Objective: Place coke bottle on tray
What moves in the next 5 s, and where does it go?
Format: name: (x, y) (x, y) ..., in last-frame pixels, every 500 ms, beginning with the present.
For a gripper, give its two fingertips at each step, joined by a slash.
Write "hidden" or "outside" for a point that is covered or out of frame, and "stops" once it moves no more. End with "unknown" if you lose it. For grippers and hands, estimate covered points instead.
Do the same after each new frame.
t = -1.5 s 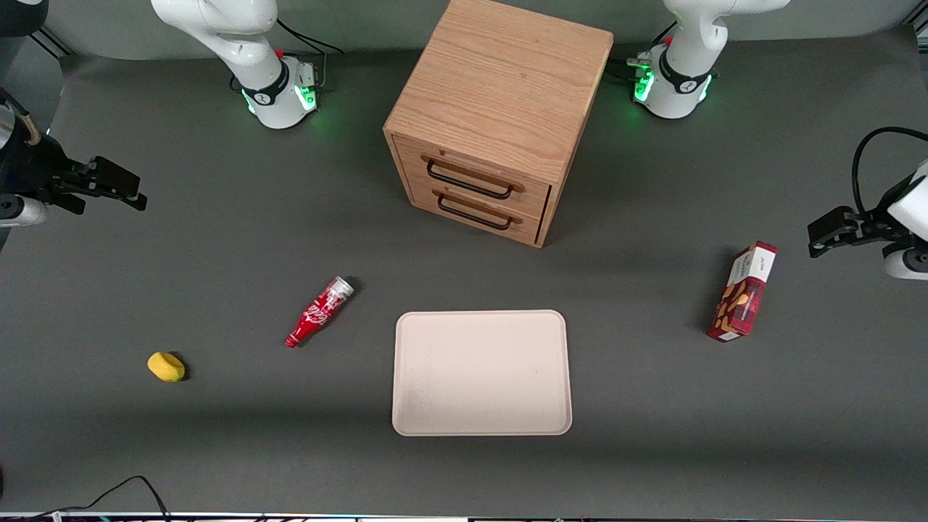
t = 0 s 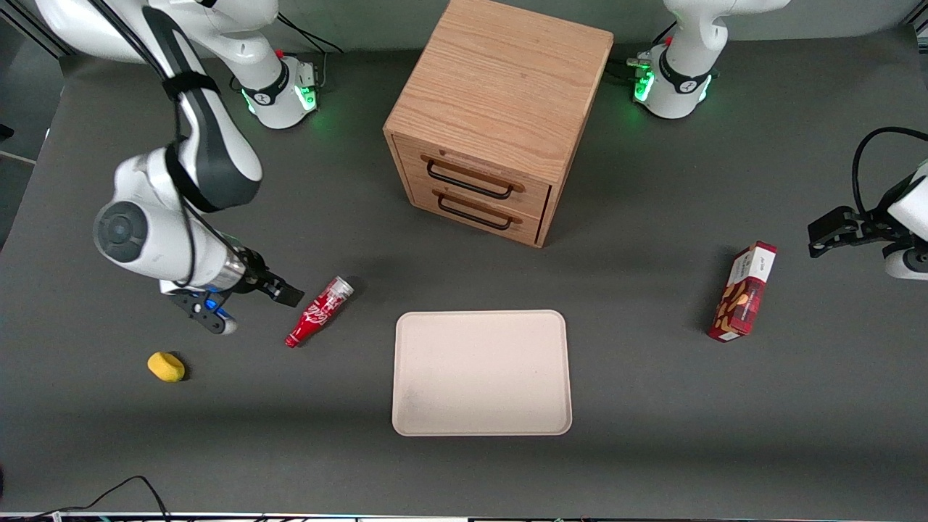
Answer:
red coke bottle: (320, 310) (320, 310) (320, 310) (320, 310) (321, 314) (321, 318) (327, 328) (382, 343) (403, 354) (408, 361) (413, 362)
gripper: (268, 273)/(300, 296) (305, 275)/(332, 300) (306, 287)/(331, 314) (313, 294)/(336, 319) (320, 300)/(336, 319) (315, 310)/(331, 324) (317, 316)/(341, 324) (372, 335)/(398, 333) (392, 349)/(415, 347) (399, 357)/(421, 356) (395, 361)/(428, 359)

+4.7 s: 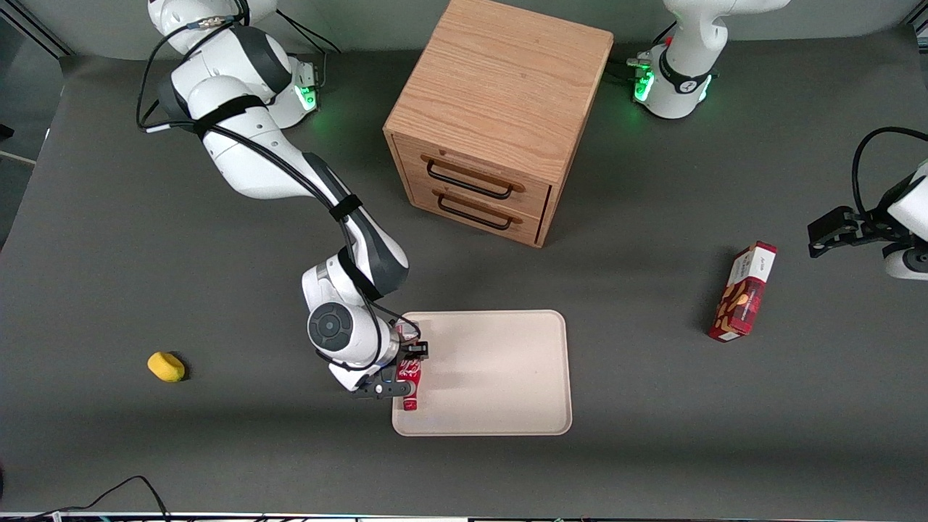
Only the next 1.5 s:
gripper: (400, 358)/(422, 356) (391, 361)/(428, 359) (388, 364)/(426, 362) (379, 369)/(419, 367)

